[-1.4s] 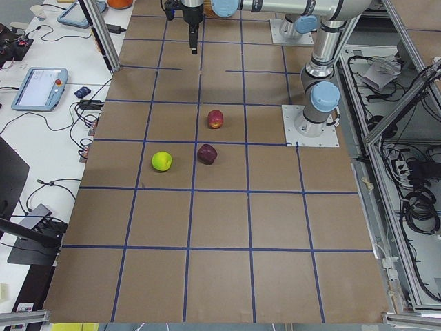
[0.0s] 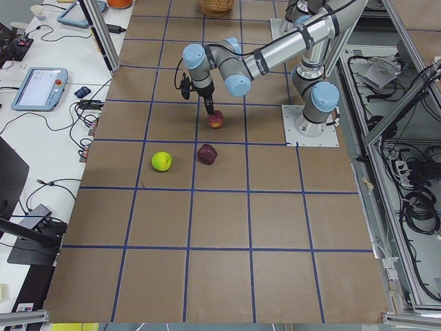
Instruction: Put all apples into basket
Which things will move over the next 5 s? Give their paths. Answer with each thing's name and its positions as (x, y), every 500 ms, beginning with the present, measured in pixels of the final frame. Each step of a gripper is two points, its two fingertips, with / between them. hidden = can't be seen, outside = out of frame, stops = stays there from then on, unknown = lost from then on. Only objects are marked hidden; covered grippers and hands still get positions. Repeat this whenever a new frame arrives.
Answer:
red-yellow apple: (215, 119) (213, 117) (211, 115) (206, 102) (201, 85) (196, 68) (195, 65) (194, 64) stops
robot's left gripper: (213, 113)/(211, 98) (214, 124)/(212, 109) (217, 126)/(215, 114) (201, 94)/(198, 83) (196, 70)/(194, 60) (197, 70)/(196, 58) (181, 74)/(179, 58) (185, 118)/(187, 101) (190, 151)/(196, 134) (195, 159)/(201, 142) (203, 162)/(209, 145)
robot's right gripper: outside outside outside outside outside outside outside (204, 10)/(205, 1) (196, 43)/(198, 34) (194, 64)/(195, 53) (193, 71)/(193, 60)

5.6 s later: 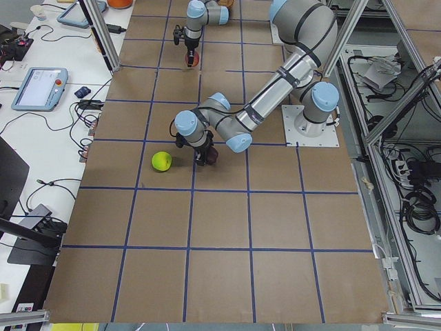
red-yellow apple: (192, 59) (189, 27) hidden hidden hidden hidden hidden hidden hidden hidden hidden
dark red apple: (208, 154) (205, 154) (198, 141) (194, 118) (194, 86) (195, 68) stops
robot's left gripper: (206, 162)/(212, 145) (203, 161)/(208, 147) (197, 156)/(202, 142) (191, 119)/(193, 106) (195, 83)/(194, 72) (198, 72)/(196, 61) (199, 74)/(196, 61) (183, 90)/(180, 73) (172, 143)/(175, 125) (160, 165)/(166, 147) (161, 169)/(166, 151)
robot's right gripper: (190, 68)/(190, 59) (186, 34)/(186, 26) (197, 7)/outside outside outside outside outside outside (196, 23)/(198, 15) (192, 53)/(196, 45) (195, 71)/(197, 62)

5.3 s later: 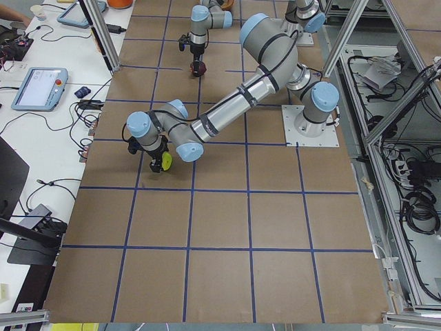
green apple: (161, 161) (161, 161) (160, 159) (160, 157) (161, 136) (170, 101) (178, 79) (183, 71) (187, 63) stops
robot's left gripper: (162, 169)/(167, 151) (161, 170)/(166, 154) (159, 168)/(164, 152) (160, 166)/(165, 150) (162, 150)/(166, 134) (174, 105)/(173, 90) (183, 74)/(179, 61) (187, 65)/(182, 54) (192, 69)/(187, 58) (187, 67)/(184, 54) (189, 62)/(188, 54)
robot's right gripper: (196, 76)/(197, 67) (195, 72)/(195, 64) (191, 34)/(192, 26) (200, 1)/outside outside outside outside (203, 11)/(202, 2) (201, 30)/(202, 21) (195, 36)/(197, 27) (189, 45)/(191, 36)

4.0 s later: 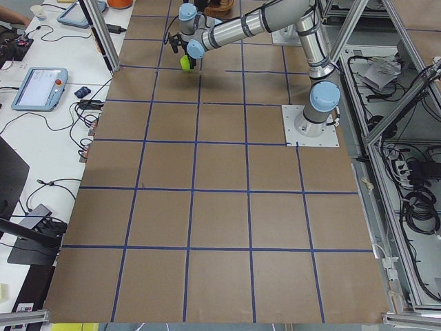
green apple: (187, 63) (188, 64) (189, 65) (189, 66) (189, 64) (189, 62) (191, 28) (199, 12) (209, 5) (215, 1) hidden
robot's left gripper: (192, 69)/(187, 58) (187, 67)/(184, 54) (189, 62)/(188, 54) (207, 54)/(207, 54) (208, 49)/(208, 49) (206, 46)/(206, 46) (204, 44)/(204, 44) (197, 46)/(197, 39) (195, 49)/(195, 34) stops
robot's right gripper: (201, 30)/(202, 21) (195, 36)/(197, 27) (189, 45)/(191, 36) (189, 63)/(190, 53) (190, 71)/(191, 61) (189, 71)/(189, 63) (190, 38)/(190, 31) (199, 7)/outside (212, 1)/outside outside outside

